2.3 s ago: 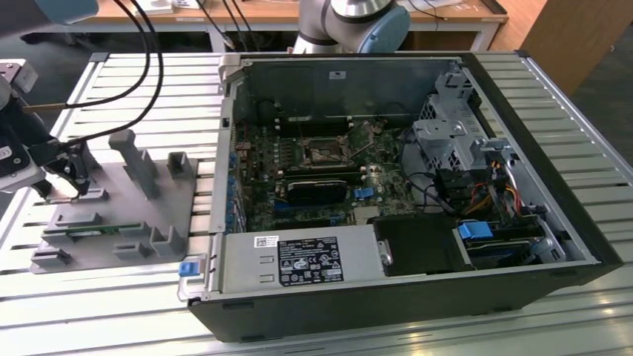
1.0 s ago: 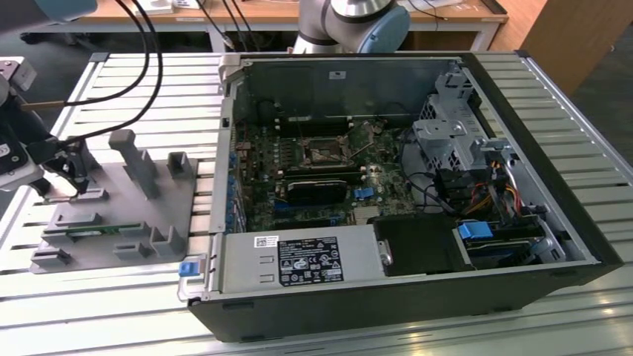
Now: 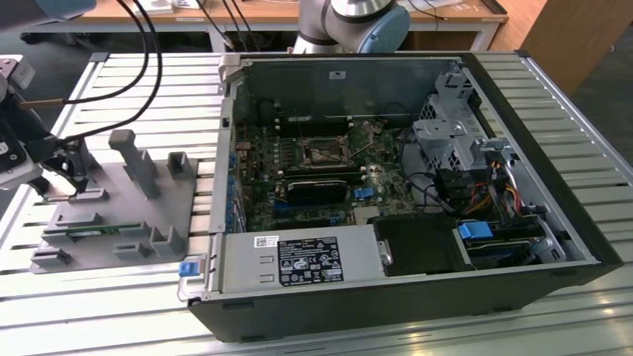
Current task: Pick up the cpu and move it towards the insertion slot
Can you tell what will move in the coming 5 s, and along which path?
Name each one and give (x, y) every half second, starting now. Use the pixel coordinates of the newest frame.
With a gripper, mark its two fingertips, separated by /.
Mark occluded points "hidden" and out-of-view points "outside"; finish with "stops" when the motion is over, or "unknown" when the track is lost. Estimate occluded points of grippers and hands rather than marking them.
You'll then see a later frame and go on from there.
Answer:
silver CPU chip: (59, 187) (59, 186) (58, 185) (57, 184) (56, 183) (55, 182) (54, 180) (53, 179) (51, 178) (49, 176) (47, 174)
gripper: (80, 187)/(48, 190) (79, 187)/(47, 189) (79, 186)/(46, 188) (78, 185)/(46, 187) (77, 184)/(45, 187) (77, 183)/(44, 186) (75, 182)/(42, 184) (74, 180)/(41, 182) (72, 178)/(39, 180) stops

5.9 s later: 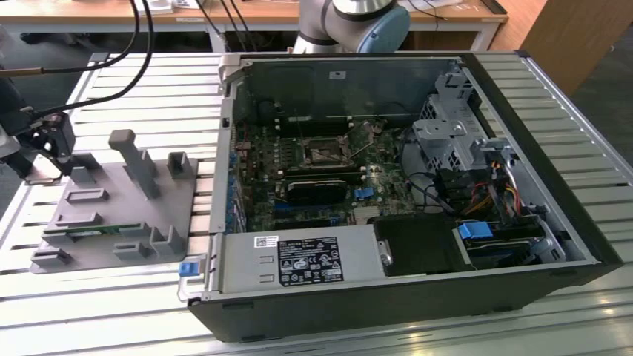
silver CPU chip: (43, 170) (42, 169) (41, 167) (39, 165) (37, 162) (34, 160) (32, 158) (30, 157) (29, 156) stops
gripper: (65, 170)/(31, 173) (64, 169)/(29, 171) (62, 167)/(27, 169) (61, 165)/(25, 167) (59, 163)/(23, 165) (57, 161)/(21, 163) (55, 158)/(19, 161) (54, 157)/(17, 159) stops

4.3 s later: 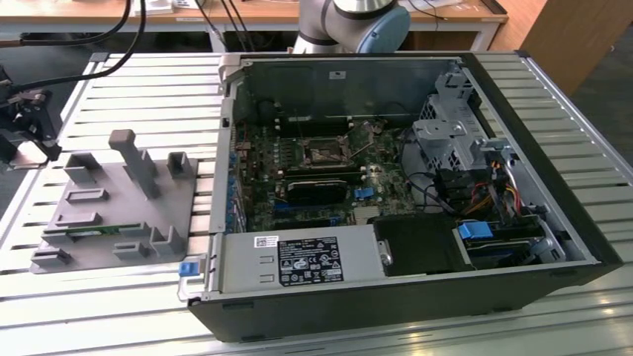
silver CPU chip: (29, 155) (27, 154) (26, 153) (24, 151) (22, 150) (21, 148) (19, 147) (18, 145) (16, 143) stops
gripper: (52, 155)/(15, 157) (51, 154)/(14, 156) (50, 153)/(13, 155) (49, 152)/(12, 154) (48, 150)/(10, 152) (46, 149)/(9, 151) (45, 147)/(7, 149) (44, 145)/(5, 147) (42, 143)/(3, 146) (41, 142)/(2, 144) (39, 140)/outside

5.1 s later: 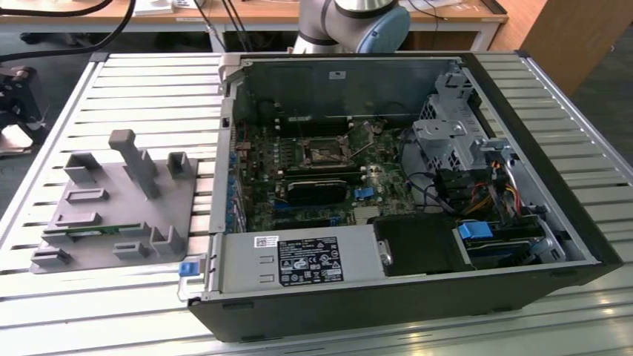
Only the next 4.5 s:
silver CPU chip: (13, 139) (11, 138) (10, 136) (8, 133) (6, 131) (3, 127) (1, 123) hidden hidden hidden
gripper: (38, 139)/outside (37, 137)/outside (36, 136)/outside (34, 134)/outside (32, 132)/outside (29, 129)/outside (25, 124)/outside (21, 120)/outside (17, 115)/outside (13, 110)/outside

